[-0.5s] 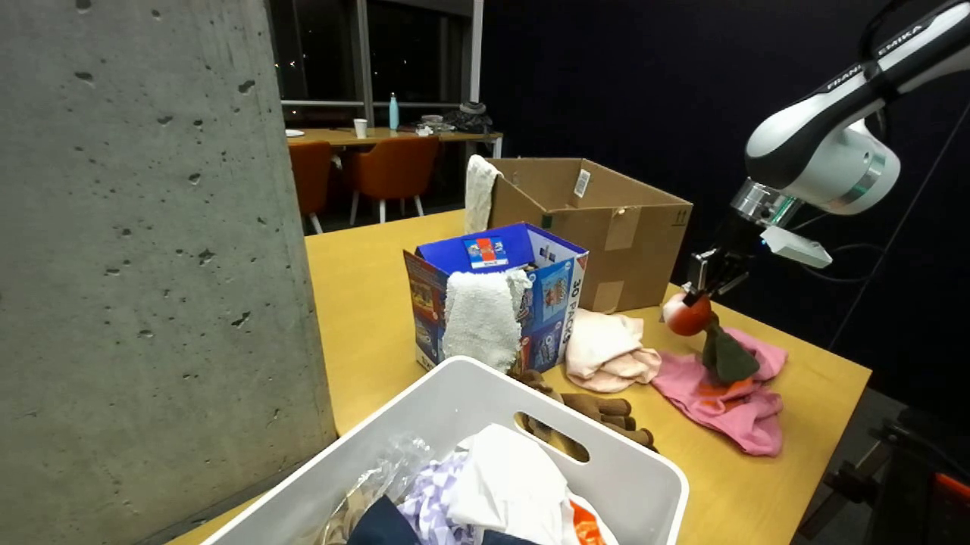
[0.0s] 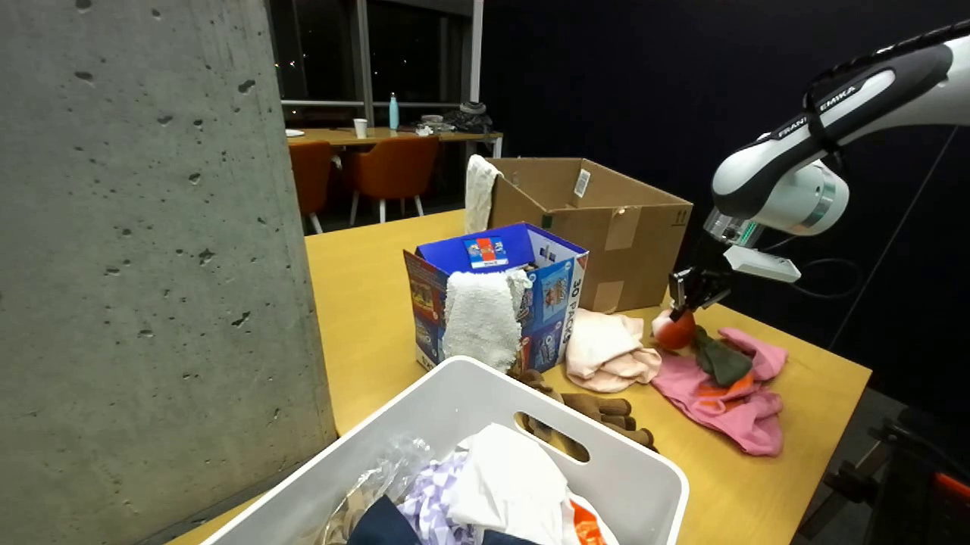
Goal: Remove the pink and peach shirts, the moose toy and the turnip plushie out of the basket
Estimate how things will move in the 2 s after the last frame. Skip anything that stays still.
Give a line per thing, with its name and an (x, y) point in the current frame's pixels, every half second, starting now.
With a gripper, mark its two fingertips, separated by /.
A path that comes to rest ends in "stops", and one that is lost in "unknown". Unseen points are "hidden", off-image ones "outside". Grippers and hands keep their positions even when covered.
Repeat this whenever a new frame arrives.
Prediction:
gripper: (680, 321)/(676, 320) (692, 319)/(685, 318) (713, 317)/(683, 312) (762, 321)/(715, 313) (837, 342)/(775, 335)

